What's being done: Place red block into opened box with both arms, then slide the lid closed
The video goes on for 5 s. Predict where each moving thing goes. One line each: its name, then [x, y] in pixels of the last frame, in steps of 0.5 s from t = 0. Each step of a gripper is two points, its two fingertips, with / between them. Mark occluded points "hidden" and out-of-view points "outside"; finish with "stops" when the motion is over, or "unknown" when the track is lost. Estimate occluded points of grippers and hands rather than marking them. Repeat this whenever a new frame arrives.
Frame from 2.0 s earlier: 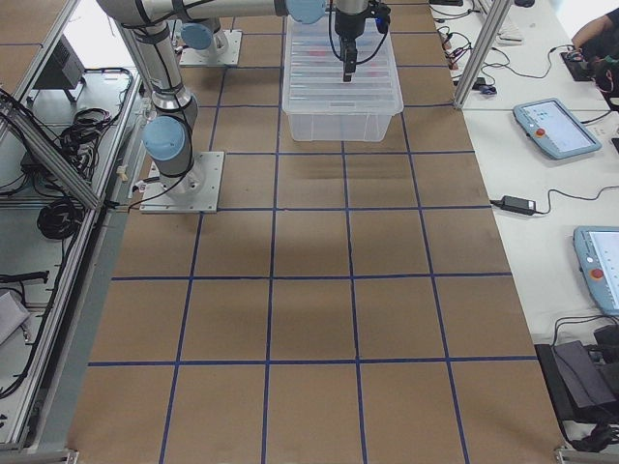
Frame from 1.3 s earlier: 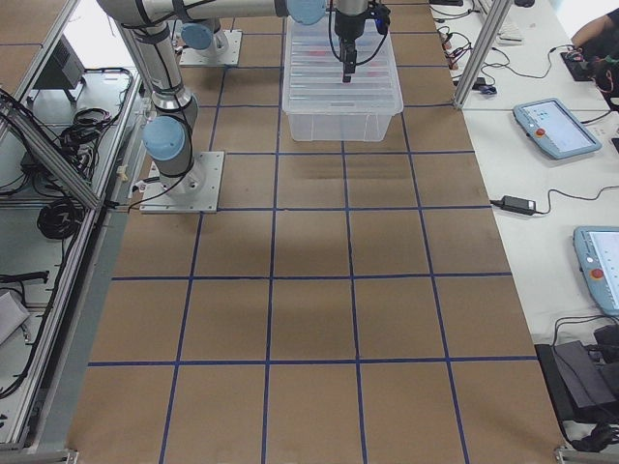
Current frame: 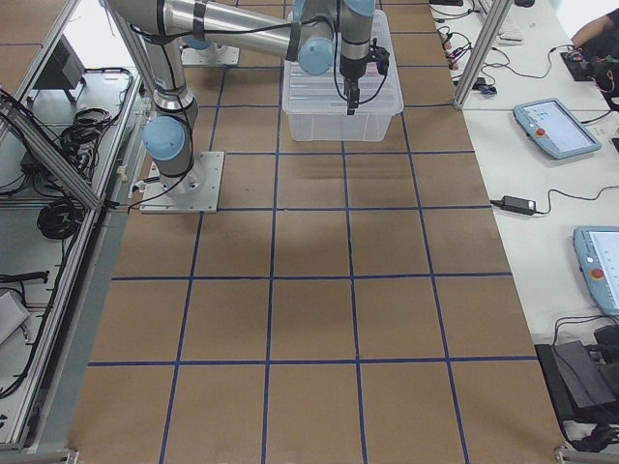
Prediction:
clear plastic box lid: [340, 58] [340, 61] [340, 63] [341, 71] [342, 80] [342, 90] [342, 93] stops
robot's left gripper: outside outside outside [336, 4]/[334, 13] [330, 20]/[327, 28] [327, 27]/[327, 33] [337, 16]/[337, 19] outside outside [338, 13]/[339, 17] [340, 34]/[341, 38]
robot's right gripper: [349, 104]/[352, 123] [349, 109]/[352, 127] [348, 118]/[352, 134] [350, 133]/[353, 149] [351, 145]/[352, 161] [349, 152]/[349, 170] [349, 153]/[348, 171] [347, 154]/[348, 171] [346, 155]/[347, 173] [347, 136]/[348, 155] [340, 90]/[340, 111]

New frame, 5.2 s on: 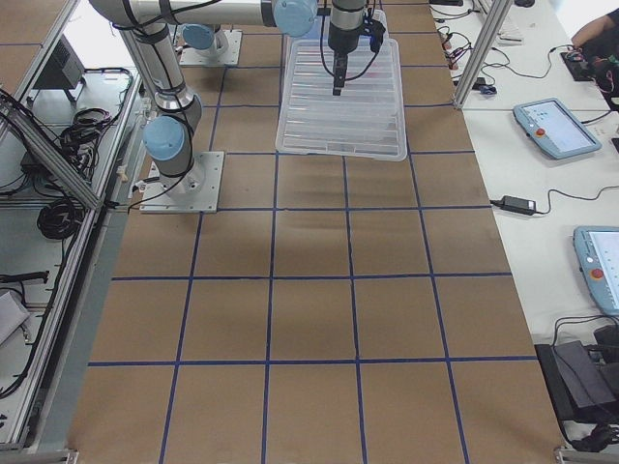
clear plastic box lid: [342, 96] [342, 96] [342, 96] [342, 96] [342, 96] [342, 96] [342, 96] [342, 96] [342, 96] [342, 89] [341, 81]
robot's left gripper: [340, 38]/[341, 43] [338, 46]/[339, 51] [339, 45]/[340, 54] [344, 30]/[346, 42] [340, 2]/[342, 14] outside outside stops
robot's right gripper: [338, 75]/[337, 96] [345, 65]/[342, 84] [345, 66]/[342, 85] [345, 67]/[342, 86] [347, 87]/[344, 107] [344, 122]/[342, 144] [336, 165]/[333, 189] [333, 174]/[330, 198] [338, 166]/[337, 189] [342, 159]/[343, 181] [344, 146]/[348, 167]

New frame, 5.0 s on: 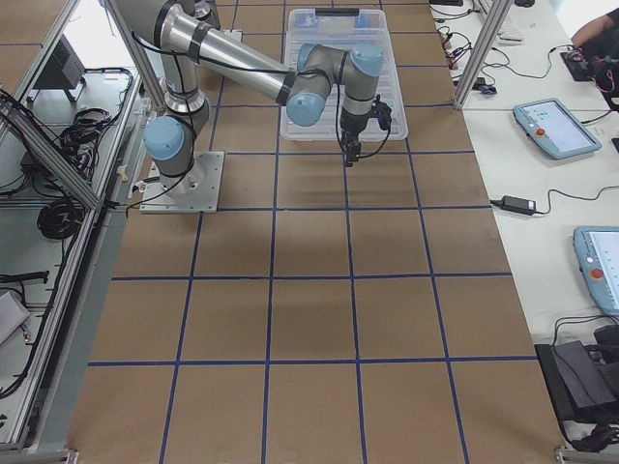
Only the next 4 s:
clear plastic box lid: [341, 80] [341, 75] [341, 69] [341, 64] [341, 60] stops
robot's right gripper: [344, 145]/[349, 166] [344, 137]/[349, 157] [344, 127]/[348, 145] [344, 122]/[349, 141] [350, 115]/[354, 134] [347, 88]/[352, 106] [337, 68]/[341, 87] stops

